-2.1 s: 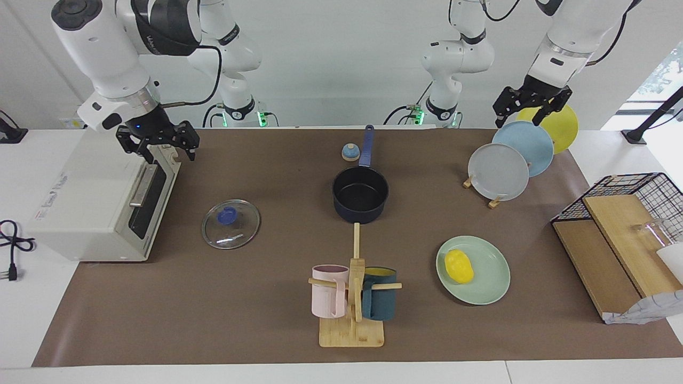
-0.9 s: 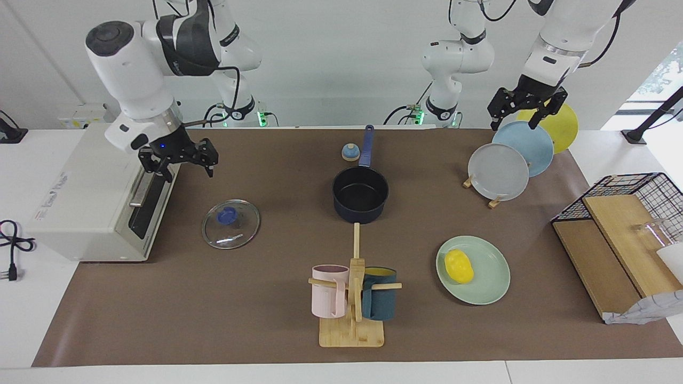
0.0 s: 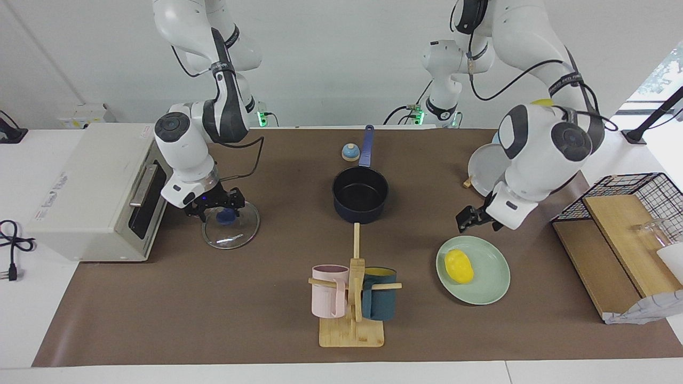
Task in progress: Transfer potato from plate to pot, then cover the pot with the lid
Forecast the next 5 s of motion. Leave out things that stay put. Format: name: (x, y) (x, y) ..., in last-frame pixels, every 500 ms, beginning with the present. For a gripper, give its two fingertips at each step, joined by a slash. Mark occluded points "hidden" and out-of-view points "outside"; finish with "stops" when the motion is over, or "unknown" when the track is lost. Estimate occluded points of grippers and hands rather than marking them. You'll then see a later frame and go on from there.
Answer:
yellow potato: (459, 267) (459, 267) (459, 267) (459, 267) (462, 259) (408, 185) (371, 187) (361, 192) stops
glass lid with blue knob: (231, 224) (231, 224) (231, 224) (231, 224) (229, 224) (228, 223) (218, 195) (221, 187) (224, 187) (224, 187) (245, 183)
robot's left gripper: (464, 230)/(495, 228) (457, 267)/(487, 263) (452, 272)/(480, 267) (451, 273)/(471, 270) (459, 268)/(478, 265) (399, 187)/(419, 185) (354, 189)/(371, 187) (351, 196)/(368, 195) (349, 197)/(366, 196) (348, 191)/(376, 189) (398, 173)/(431, 170)
robot's right gripper: (205, 220)/(236, 215) (215, 225)/(245, 220) (216, 223)/(245, 217) (215, 221)/(243, 216) (212, 222)/(237, 217) (216, 222)/(236, 218) (214, 216)/(235, 211) (183, 184)/(209, 179) (206, 184)/(231, 178) (209, 183)/(234, 177) (231, 179)/(256, 174)

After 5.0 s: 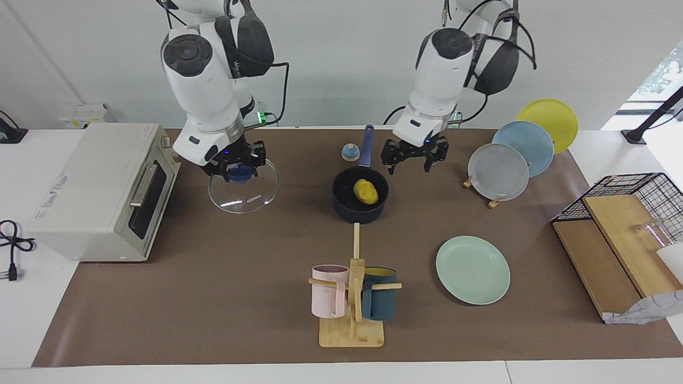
glass lid with blue knob: (243, 183) (339, 180) (362, 185) stops
robot's left gripper: (396, 173)/(429, 170) (486, 152)/(523, 152) (505, 143)/(542, 143) stops
robot's right gripper: (230, 179)/(255, 174) (326, 175)/(350, 173) (355, 180)/(376, 178) (350, 182)/(371, 180) (349, 183)/(370, 182) (351, 184)/(371, 183) (352, 183)/(372, 182) (348, 183)/(375, 180) (334, 179)/(366, 177) (233, 165)/(271, 163) (159, 157)/(199, 155)

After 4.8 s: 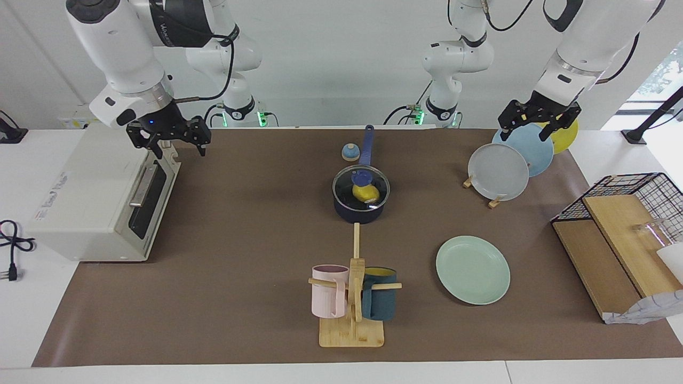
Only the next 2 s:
robot's right gripper: (164, 156)/(203, 154) (155, 156)/(195, 155) (144, 156)/(185, 155) stops

